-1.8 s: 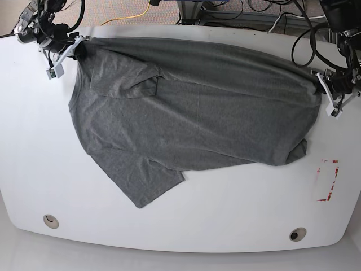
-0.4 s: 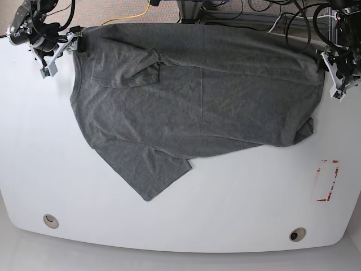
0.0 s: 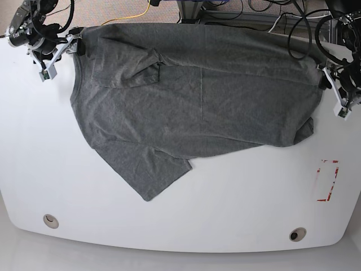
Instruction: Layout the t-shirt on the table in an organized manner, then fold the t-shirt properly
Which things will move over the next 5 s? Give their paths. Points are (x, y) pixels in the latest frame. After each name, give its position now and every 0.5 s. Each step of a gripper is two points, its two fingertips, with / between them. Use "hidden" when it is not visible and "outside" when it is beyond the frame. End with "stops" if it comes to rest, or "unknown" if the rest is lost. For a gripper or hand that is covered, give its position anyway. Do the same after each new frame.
robot's left gripper: (334, 95)/(320, 87) (344, 137)/(329, 132) (327, 140)/(315, 140) (314, 135)/(301, 135) (305, 136)/(301, 136) (311, 145)/(308, 144) (311, 162)/(307, 161) (315, 169)/(307, 164) (334, 173)/(320, 168) (333, 155)/(319, 154) (319, 156)/(306, 155)
robot's right gripper: (82, 54)/(62, 58) (79, 76)/(57, 81) (78, 81)/(56, 86) (79, 78)/(57, 82) (79, 78)/(57, 82) (82, 76)/(61, 80) (83, 76)/(62, 80) (83, 75)/(62, 79) (83, 75)/(62, 79) (82, 79)/(61, 83) (72, 122)/(52, 122)

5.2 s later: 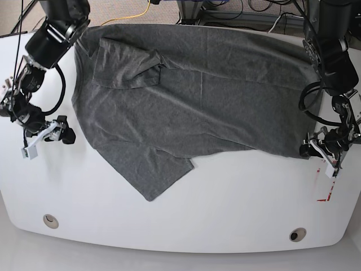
robot's left gripper: (317, 158)/(303, 157) (315, 159)/(302, 158) (315, 160)/(302, 159) (315, 160)/(301, 159) (315, 169)/(301, 168) (313, 168)/(300, 170) (317, 161)/(304, 165) (315, 156)/(301, 157) (306, 157)/(296, 158) (295, 157)/(294, 156) (305, 163)/(304, 163)
robot's right gripper: (71, 139)/(54, 137) (93, 166)/(79, 162) (109, 159)/(95, 155) (118, 158)/(106, 155) (112, 153)/(110, 152) (111, 153)/(109, 152) (111, 153)/(109, 152) (111, 153)/(109, 152) (112, 153)/(110, 152) (111, 152)/(110, 152) (104, 157)/(104, 157)

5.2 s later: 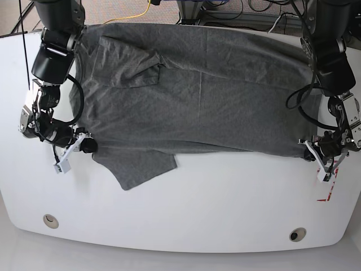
grey t-shirt: (192, 97) (194, 89) (195, 81) (198, 73) (199, 69) (201, 66) (201, 64) (201, 64) (202, 65) (202, 72) (197, 83)
robot's left gripper: (307, 161)/(306, 161) (309, 155)/(308, 154) (316, 148)/(315, 148) (321, 130)/(320, 130) (324, 112)/(323, 112) (328, 105)/(321, 101) (333, 114)/(319, 106) (321, 121)/(306, 112) (307, 96)/(300, 92) (305, 104)/(298, 100) (289, 121)/(283, 117)
robot's right gripper: (96, 152)/(95, 152) (88, 139)/(88, 139) (87, 119)/(86, 119) (92, 98)/(91, 98) (94, 81)/(93, 82) (101, 70)/(85, 75) (96, 75)/(72, 80) (111, 92)/(99, 95) (126, 83)/(123, 84) (116, 82)/(112, 83) (109, 103)/(106, 103)

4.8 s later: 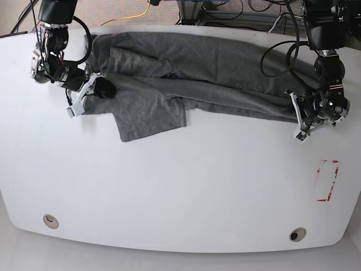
grey t-shirt: (200, 79) (193, 89) (191, 89) (191, 89) (191, 89) (191, 89) (191, 89) (191, 89) (192, 88) stops
robot's left gripper: (296, 115)/(290, 111) (285, 123)/(279, 119) (285, 122)/(279, 118) (302, 130)/(289, 122) (305, 137)/(291, 129) (305, 137)/(291, 129) (305, 137)/(291, 129) (305, 137)/(291, 129) (305, 137)/(291, 129) (305, 136)/(292, 129) (304, 134)/(290, 126)
robot's right gripper: (113, 95)/(110, 96) (103, 110)/(100, 111) (91, 111)/(88, 111) (99, 134)/(85, 137) (105, 148)/(88, 147) (116, 150)/(99, 148) (131, 148)/(114, 147) (126, 143)/(123, 143) (128, 135)/(127, 135) (138, 120)/(137, 120) (149, 97)/(148, 97)

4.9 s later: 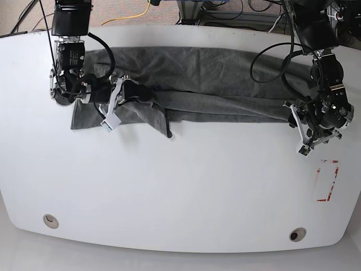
robot's left gripper: (304, 135)/(291, 128) (301, 126)/(288, 119) (301, 127)/(288, 119) (301, 127)/(288, 120) (303, 136)/(289, 128) (301, 128)/(287, 119) (304, 114)/(292, 109) (328, 115)/(316, 113) (331, 108)/(317, 109) (324, 107)/(313, 110) (312, 113)/(300, 114)
robot's right gripper: (150, 99)/(149, 100) (143, 91)/(143, 92) (147, 77)/(147, 78) (160, 57)/(152, 68) (152, 61)/(142, 71) (127, 78)/(115, 86) (117, 84)/(103, 91) (105, 90)/(99, 93) (106, 88)/(100, 91) (110, 86)/(104, 88) (110, 86)/(104, 88)

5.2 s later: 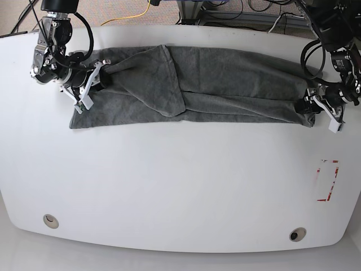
grey t-shirt: (193, 86) (193, 84) (190, 86) (176, 87) (165, 88) (163, 89) (162, 89) (163, 89) (167, 90) stops
robot's left gripper: (310, 111)/(298, 112) (303, 104)/(300, 103) (292, 115)/(289, 113) (249, 112)/(246, 108) (211, 115)/(208, 111) (198, 112)/(195, 107) (191, 118)/(180, 103) (239, 136)/(226, 124) (241, 128)/(229, 120) (224, 120)/(213, 110) (191, 104)/(184, 87)
robot's right gripper: (110, 86)/(104, 89) (110, 86)/(104, 89) (111, 87)/(105, 90) (113, 88)/(107, 91) (114, 89)/(108, 92) (115, 91)/(109, 94) (115, 92)/(109, 95) (115, 92)/(109, 95) (120, 93)/(114, 95) stops

